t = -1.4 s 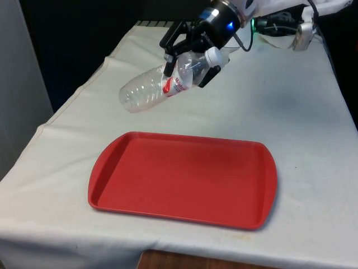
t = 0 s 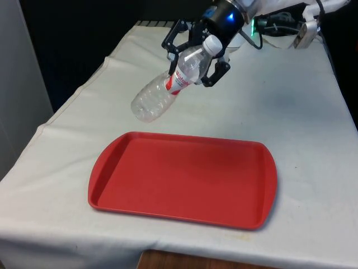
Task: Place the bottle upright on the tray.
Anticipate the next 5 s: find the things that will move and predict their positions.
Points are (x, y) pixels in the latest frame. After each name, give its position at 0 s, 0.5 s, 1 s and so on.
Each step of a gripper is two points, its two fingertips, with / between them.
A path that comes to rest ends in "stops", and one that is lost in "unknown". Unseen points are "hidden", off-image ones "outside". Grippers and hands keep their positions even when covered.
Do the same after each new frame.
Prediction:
clear plastic bottle: (173, 82) (177, 82) (180, 83) (182, 83) (181, 83) (178, 85) (176, 90) (172, 101) (169, 112) (169, 121) (171, 128)
black two-finger gripper: (170, 75)/(186, 87) (173, 75)/(188, 87) (175, 75)/(191, 87) (176, 76)/(191, 87) (172, 77)/(188, 87) (168, 79)/(184, 89) (164, 83)/(181, 93) (159, 94)/(176, 103) (154, 106)/(172, 114) (155, 114)/(172, 122) (157, 121)/(174, 129)

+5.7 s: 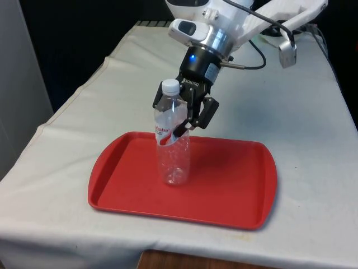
black two-finger gripper: (158, 127)/(175, 134) (157, 127)/(174, 134) (156, 127)/(174, 135) (156, 128)/(173, 136) (156, 127)/(173, 135) (156, 123)/(173, 132) (157, 123)/(174, 131) (160, 123)/(178, 132) (163, 125)/(181, 133) (164, 126)/(182, 134) (163, 126)/(187, 137)

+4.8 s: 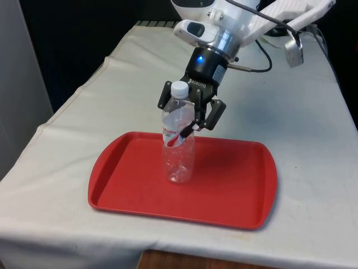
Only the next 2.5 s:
black two-finger gripper: (164, 127)/(182, 136) (160, 125)/(193, 139) (158, 123)/(197, 139) (159, 112)/(198, 129) (164, 95)/(204, 111) (166, 77)/(205, 92)

